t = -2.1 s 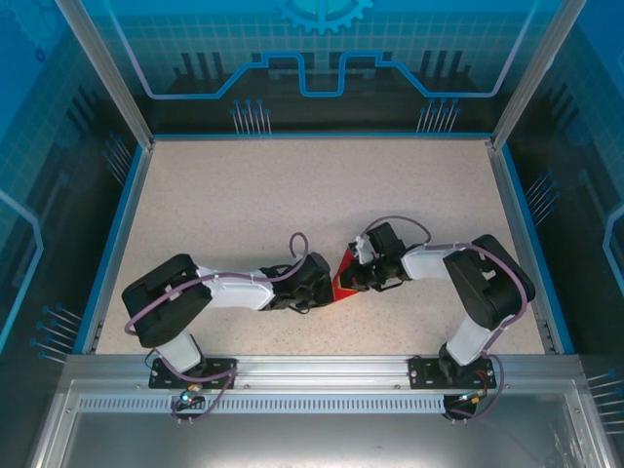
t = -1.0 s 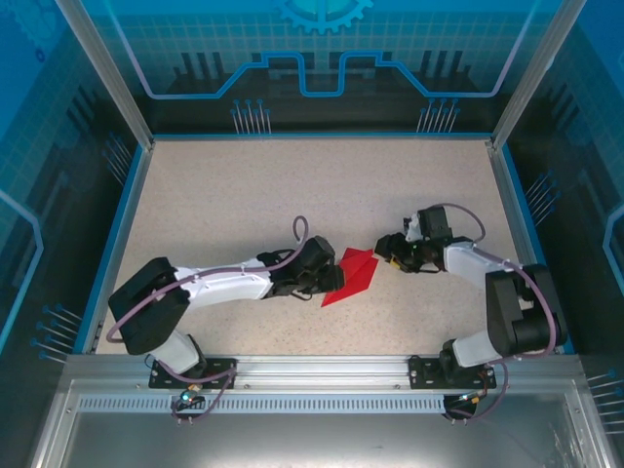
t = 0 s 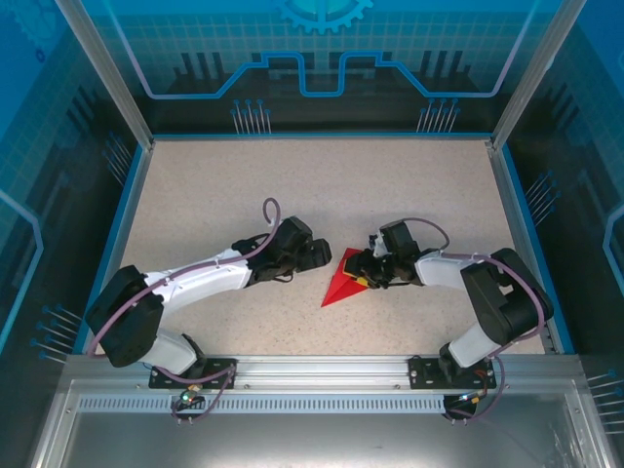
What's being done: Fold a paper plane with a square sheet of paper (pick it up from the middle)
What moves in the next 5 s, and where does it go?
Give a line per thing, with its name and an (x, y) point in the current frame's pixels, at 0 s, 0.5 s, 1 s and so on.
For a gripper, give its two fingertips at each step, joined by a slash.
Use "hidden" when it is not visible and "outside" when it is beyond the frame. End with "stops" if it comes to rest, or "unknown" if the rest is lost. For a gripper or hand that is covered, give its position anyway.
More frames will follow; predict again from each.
red folded paper: (349, 275) (347, 274) (346, 273) (346, 272) (349, 254) (350, 232) (343, 237) (344, 237) (336, 238) (307, 242) (292, 249)
robot's left gripper: (291, 261)/(323, 253) (288, 265)/(318, 255) (292, 267)/(319, 254) (292, 268)/(319, 255) (298, 269)/(321, 253) (322, 256)/(336, 241) (335, 254)/(341, 245) (338, 247)/(340, 245) (333, 249)/(334, 249) (298, 234)/(298, 234) (290, 255)/(296, 258)
robot's right gripper: (344, 271)/(353, 277) (342, 269)/(344, 271) (340, 261)/(347, 266) (343, 269)/(346, 271) (349, 244)/(349, 244) (350, 227)/(350, 228) (341, 232)/(341, 233) (341, 233)/(341, 235) (358, 227)/(368, 238) (378, 231)/(399, 243) (385, 241)/(408, 253)

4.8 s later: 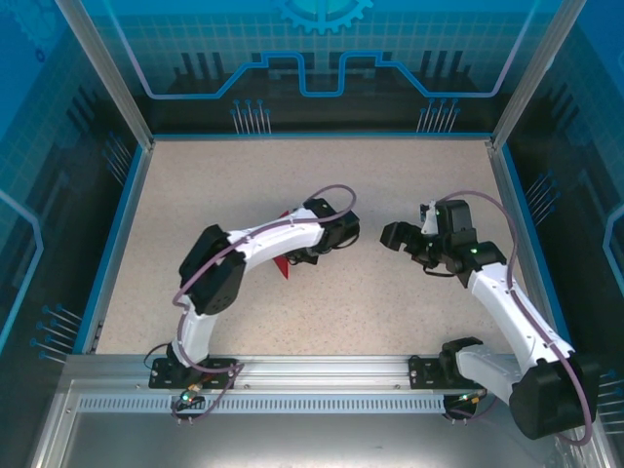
red folded paper: (287, 245) (299, 255) (303, 259) (304, 261) (311, 266) (318, 267) stops
robot's left gripper: (283, 251)/(284, 251) (299, 254)/(326, 257) (242, 257)/(273, 242) (234, 267)/(263, 249) (244, 269)/(272, 250) (258, 277)/(284, 259) (272, 281)/(295, 263) (297, 283)/(309, 273) (304, 281)/(312, 274) (313, 274)/(319, 269) (317, 271)/(318, 270)
robot's right gripper: (383, 237)/(406, 249) (381, 245)/(405, 256) (310, 270)/(327, 270) (294, 278)/(308, 276) (318, 293)/(330, 286) (315, 278)/(330, 276) (318, 274)/(332, 274) (324, 271)/(335, 275) (325, 270)/(335, 275) (326, 269)/(336, 274) (331, 260)/(347, 261)

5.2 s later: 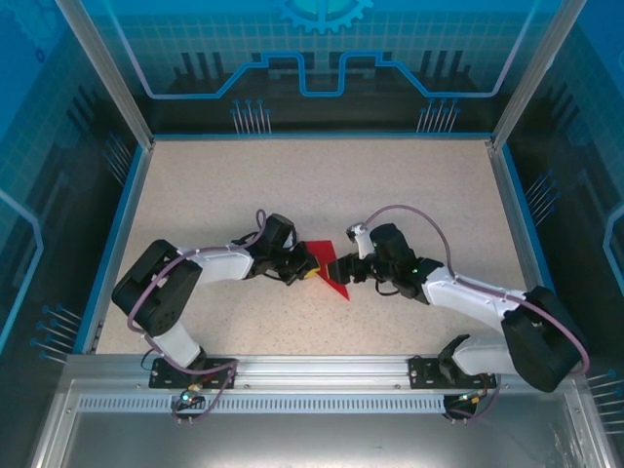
robot's left gripper: (318, 270)/(318, 270) (320, 268)/(320, 268) (319, 268)/(319, 268) (320, 268)/(320, 267) (295, 257)/(304, 248) (285, 267)/(295, 257) (304, 270)/(310, 265) (308, 272)/(313, 267) (308, 273)/(312, 270) stops
robot's right gripper: (329, 266)/(348, 258) (324, 291)/(338, 270) (326, 279)/(334, 267) (327, 278)/(330, 273) (324, 280)/(325, 278) (323, 276)/(324, 275) (324, 274)/(325, 274) (320, 277)/(321, 277) stops

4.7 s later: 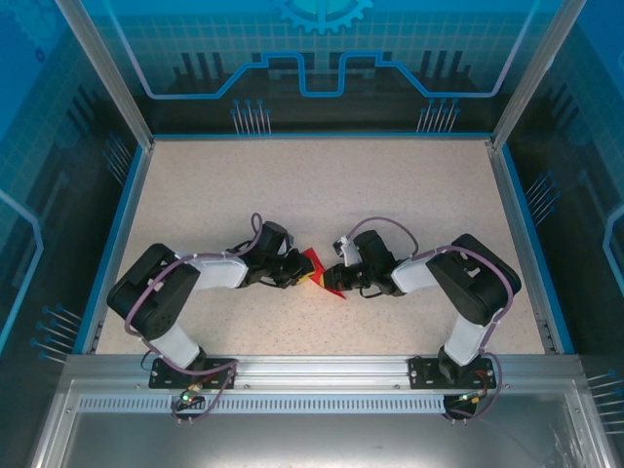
robot's right gripper: (322, 281)/(322, 281) (319, 281)/(322, 281) (320, 282)/(326, 281) (327, 287)/(334, 285) (325, 288)/(333, 284) (327, 288)/(330, 286) (327, 287)/(329, 286) (327, 290)/(329, 290) (326, 290)/(329, 289) (327, 292)/(332, 292) (330, 294)/(331, 294)

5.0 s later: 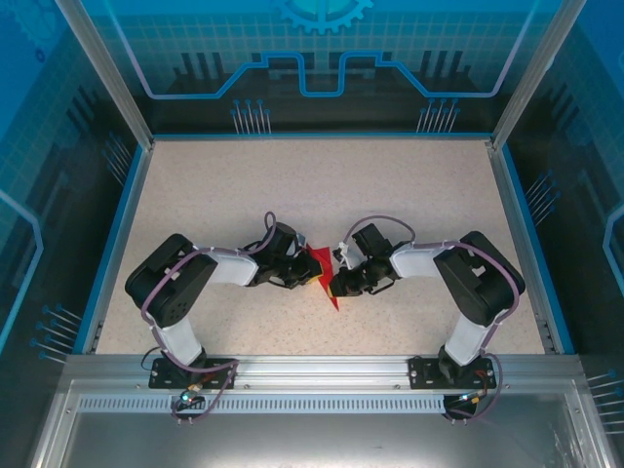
robot's right gripper: (330, 294)/(331, 294) (333, 291)/(334, 291) (332, 291)/(334, 292) (337, 290)/(341, 291) (329, 287)/(331, 287) (331, 293)/(331, 293) (331, 294)/(332, 294) (336, 300)/(336, 300) (338, 300)/(338, 300) (343, 305)/(343, 305) (340, 297)/(340, 297)

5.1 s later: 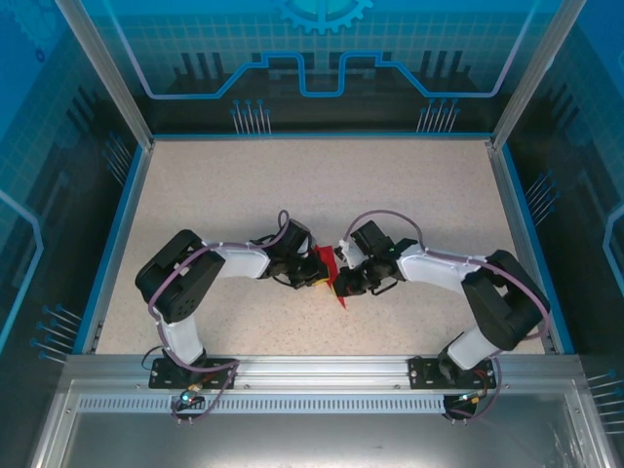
robot's left gripper: (326, 278)/(326, 278) (326, 278)/(327, 277) (327, 265)/(328, 265) (324, 268)/(325, 268) (324, 268)/(325, 268) (324, 267)/(325, 267) (314, 255)/(316, 255) (300, 239)/(304, 238) (327, 258)/(329, 258) (333, 274)/(333, 274) (329, 272)/(330, 272)

